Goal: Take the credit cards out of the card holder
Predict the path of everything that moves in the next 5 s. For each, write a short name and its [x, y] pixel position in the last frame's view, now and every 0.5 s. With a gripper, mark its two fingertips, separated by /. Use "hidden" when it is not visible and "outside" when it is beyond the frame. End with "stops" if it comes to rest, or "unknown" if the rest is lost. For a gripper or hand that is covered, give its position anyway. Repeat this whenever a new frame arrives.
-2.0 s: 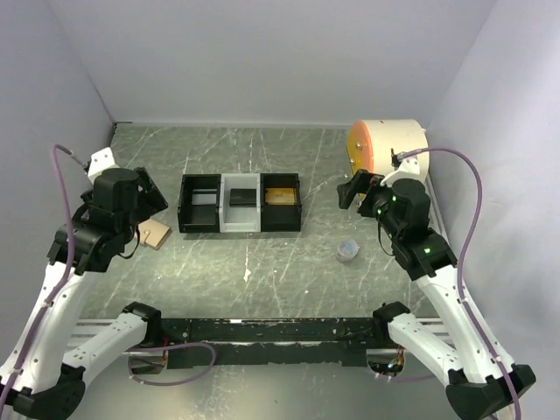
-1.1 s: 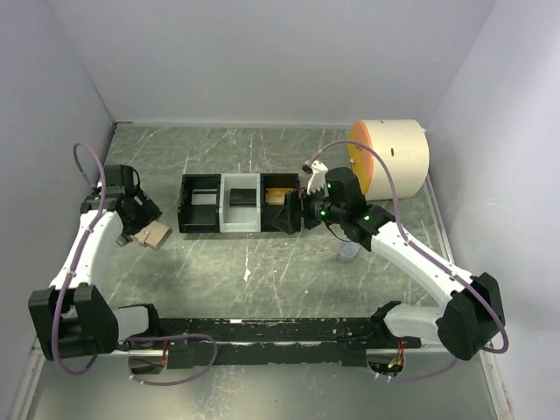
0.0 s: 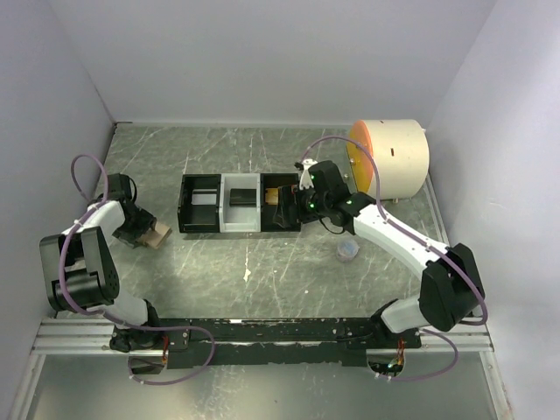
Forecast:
tan card holder: [153, 234] [157, 235] [169, 244] [183, 258] [212, 268] [241, 278] [259, 284] stops
robot's left gripper: [141, 245]/[152, 230] [147, 246]/[153, 239] [159, 257]/[166, 250] [175, 271]/[182, 264] [211, 283]/[220, 277] [239, 281]/[264, 275] [222, 276]/[242, 267] [227, 280]/[244, 273] [231, 282]/[242, 279] [239, 280]/[239, 280] [240, 280]/[240, 280]
robot's right gripper: [274, 220]/[300, 213] [265, 228]/[291, 225] [262, 237]/[289, 238] [266, 223]/[293, 223] [267, 230]/[293, 229] [276, 240]/[301, 240] [266, 277]/[279, 276] [255, 283]/[265, 284] [252, 281]/[259, 283] [248, 280]/[256, 281] [245, 279]/[251, 280]

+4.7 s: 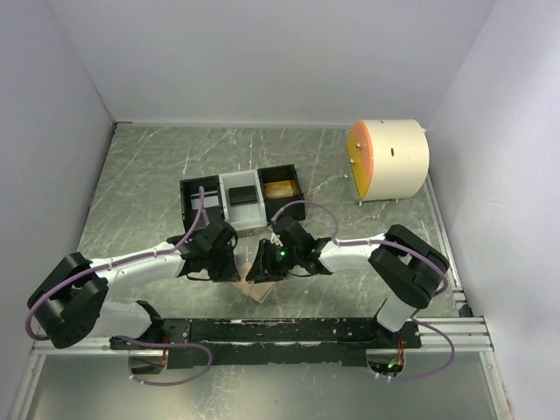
robot's left gripper: [239, 280]/[239, 280] [239, 280]/[239, 280] [239, 280]/[239, 280] [239, 281]/[241, 280] [232, 280]/[247, 274] [237, 293]/[253, 283] [240, 290]/[257, 277] [243, 293]/[255, 285] [238, 302]/[251, 294] [242, 303]/[247, 300] [249, 287]/[249, 287]
robot's right gripper: [247, 279]/[254, 280] [247, 280]/[250, 281] [247, 280]/[248, 280] [241, 280]/[243, 280] [257, 265]/[264, 264] [268, 264]/[275, 264] [269, 267]/[277, 266] [269, 267]/[277, 266] [268, 267]/[276, 266] stops

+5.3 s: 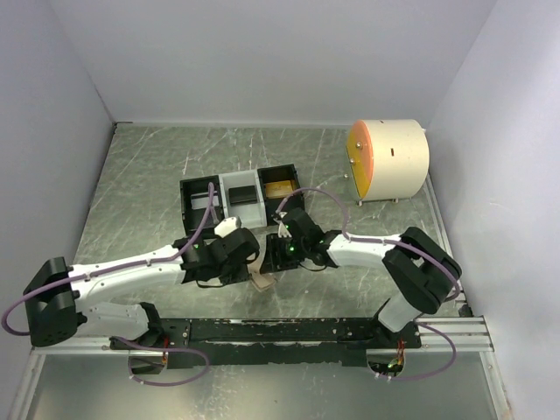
tan card holder: [261, 276] [266, 273] [272, 270] [273, 268] [269, 271] [263, 274] stops
robot's left gripper: [248, 277]/[248, 277] [262, 265]/[262, 265] [285, 259]/[285, 259] [263, 268]/[263, 268] [249, 267]/[249, 267] [228, 276]/[228, 276] [225, 276]/[226, 276] [215, 282]/[233, 276] [227, 278]/[237, 274] [231, 278]/[232, 278] [234, 278]/[234, 278]
robot's right gripper: [261, 271]/[270, 270] [265, 261]/[275, 261] [286, 266]/[297, 268] [290, 256]/[302, 259] [269, 254]/[279, 256] [254, 262]/[260, 262] [247, 274]/[254, 273] [247, 273]/[254, 273] [246, 273]/[253, 273] [258, 247]/[270, 249] [273, 258]/[284, 260]

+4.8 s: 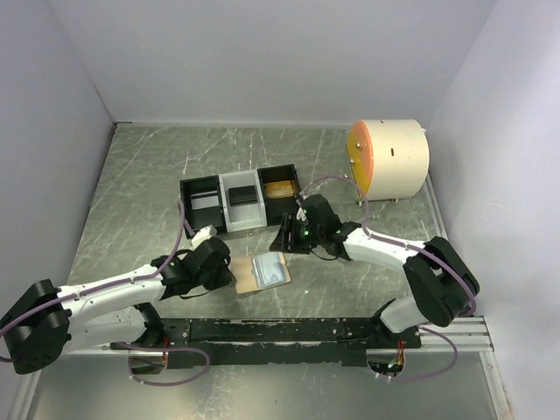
robot's right gripper: [270, 249]/[282, 250] [272, 260]/[281, 261] [272, 261]/[281, 263] [268, 260]/[275, 262] [274, 258]/[283, 260] [271, 261]/[280, 263] [267, 263]/[275, 266] [260, 263]/[272, 265] [260, 263]/[274, 264] [253, 260]/[263, 262] [265, 259]/[280, 260]

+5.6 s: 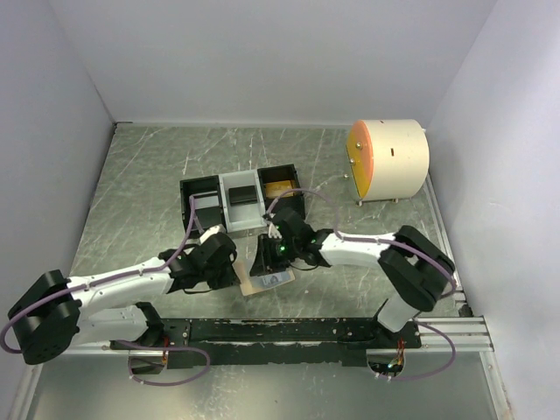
robot's left gripper: [238, 281]/[238, 281] [226, 276]/[238, 272] [239, 267]/[251, 262] [262, 263]/[274, 259] [258, 268]/[269, 263] [259, 276]/[266, 273] [260, 275]/[266, 272] [257, 278]/[260, 276] [261, 276]/[261, 276] [258, 276]/[258, 276] [256, 278]/[256, 278]
robot's right gripper: [251, 273]/[257, 273] [247, 263]/[255, 261] [272, 245]/[290, 242] [288, 255]/[303, 253] [281, 262]/[292, 260] [277, 263]/[282, 262] [276, 265]/[280, 265] stops

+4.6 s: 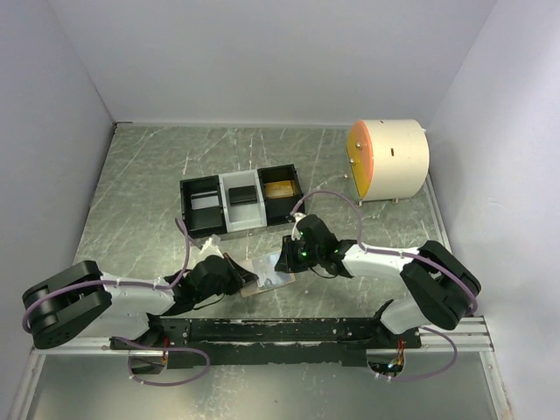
silver credit card: [267, 272] [265, 272] [265, 272] [265, 272] [265, 272] [265, 272] [263, 272] [261, 271] [259, 267] [258, 263] [258, 259]
robot's left gripper: [256, 276]/[256, 276] [256, 278]/[256, 278] [254, 279]/[258, 277] [257, 279]/[261, 276] [259, 280]/[263, 277] [263, 278]/[263, 278] [259, 276]/[259, 276] [259, 276]/[259, 276] [259, 275]/[259, 275] [256, 268]/[256, 268] [258, 263]/[258, 263]
robot's right gripper: [276, 268]/[280, 268] [270, 266]/[275, 264] [269, 270]/[275, 268] [269, 269]/[274, 268] [268, 269]/[273, 269] [268, 269]/[273, 268] [274, 266]/[279, 265] [271, 272]/[276, 271] [266, 275]/[272, 273] [280, 252]/[291, 251] [286, 244]/[299, 239]

